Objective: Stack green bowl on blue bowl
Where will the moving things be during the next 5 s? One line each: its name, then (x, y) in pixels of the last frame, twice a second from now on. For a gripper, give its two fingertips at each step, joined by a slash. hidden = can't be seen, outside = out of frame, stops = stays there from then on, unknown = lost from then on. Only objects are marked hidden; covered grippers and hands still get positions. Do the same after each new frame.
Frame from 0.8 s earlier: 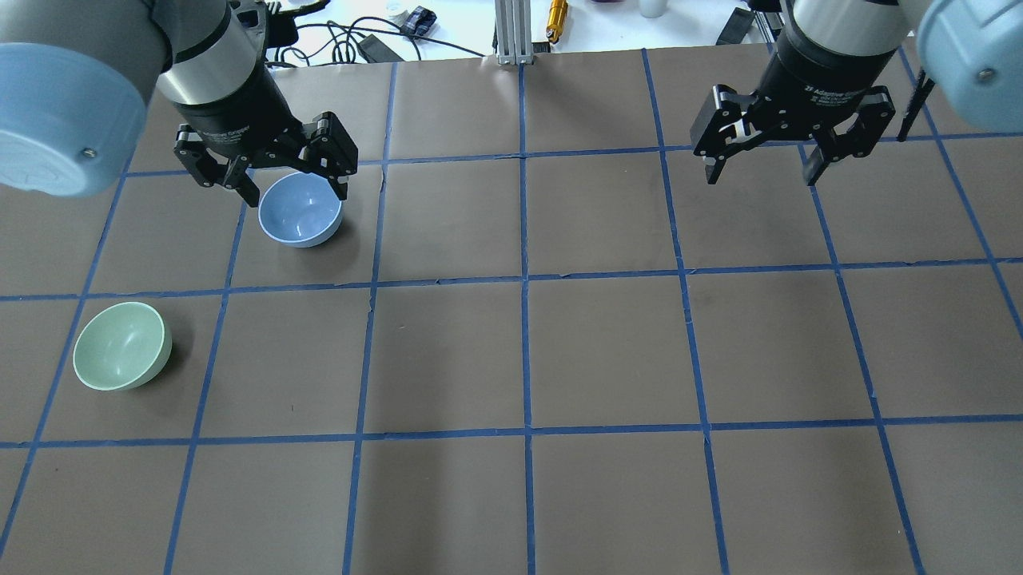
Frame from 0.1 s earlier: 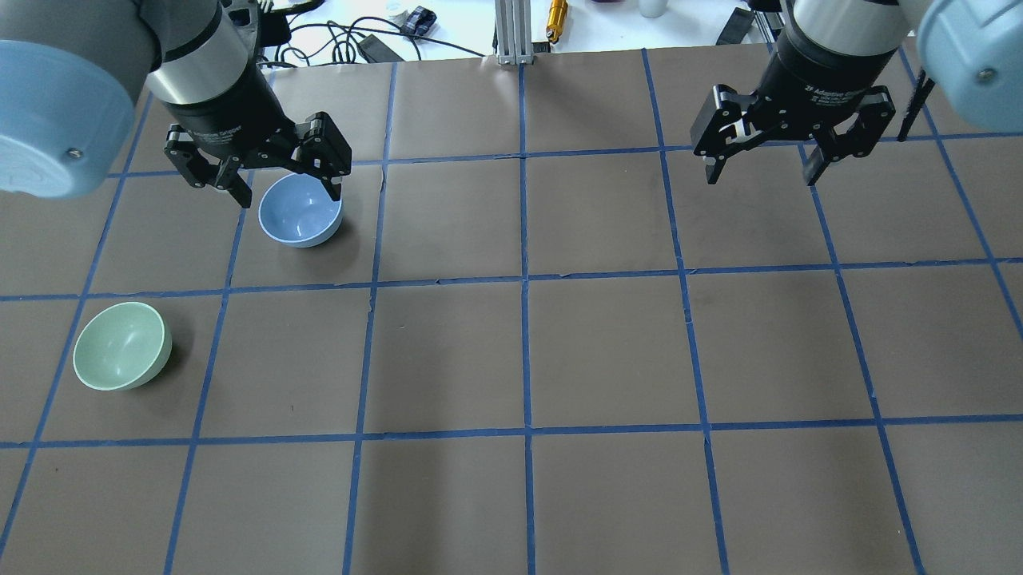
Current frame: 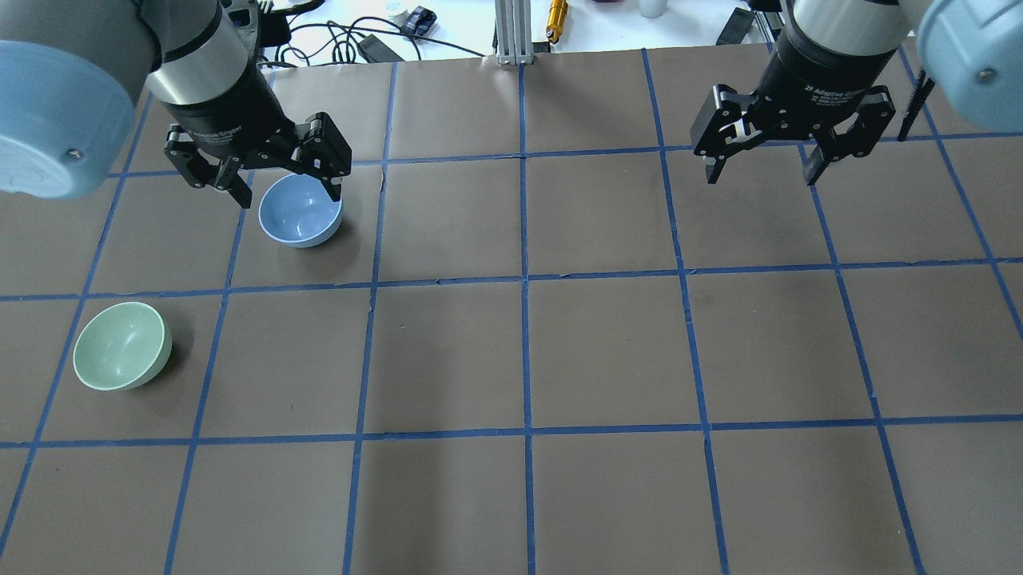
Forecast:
green bowl: (123, 347) (123, 347) (123, 347) (123, 347) (123, 347) (123, 347) (123, 347) (124, 348) (123, 337) (141, 278) (190, 217)
robot's left gripper: (254, 202)/(335, 195) (253, 203)/(334, 196) (226, 204)/(305, 199) (110, 236)/(185, 227) (16, 299)/(80, 290) (28, 336)/(84, 333) (58, 347)/(103, 348) (78, 349)/(101, 350) (85, 345)/(88, 345) (100, 285)/(102, 285) (161, 215)/(163, 214)

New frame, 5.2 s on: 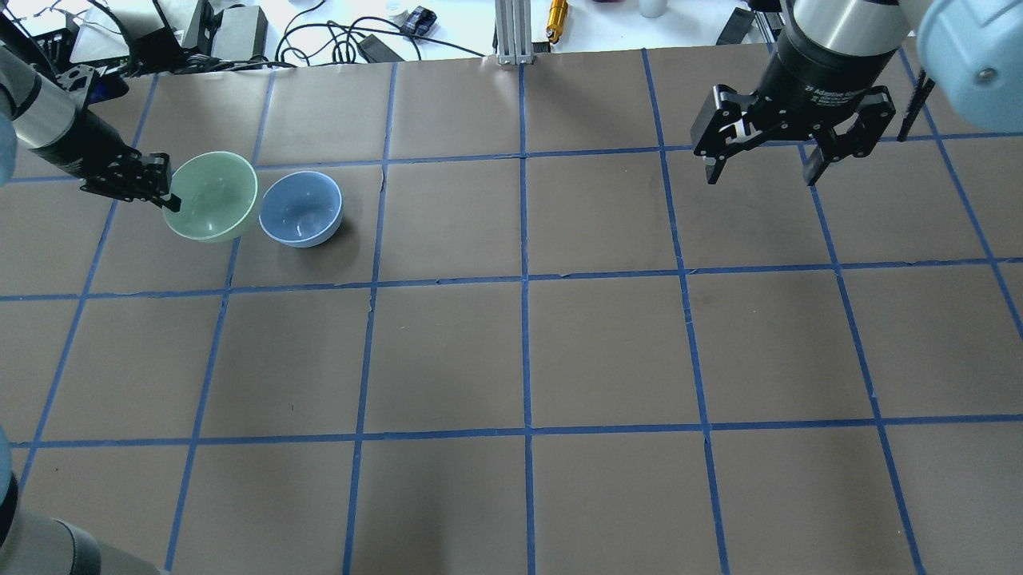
green bowl: (213, 196) (263, 182) (282, 188) (292, 195) (294, 200) stops
robot's left gripper: (187, 200)/(190, 200) (230, 195)/(233, 194) (247, 200)/(249, 200) (256, 206)/(258, 205) (257, 209)/(259, 208) (245, 205)/(271, 198) (246, 181)/(302, 169) (271, 162)/(342, 152) (252, 183)/(336, 173) (245, 189)/(329, 180) (244, 186)/(328, 176)

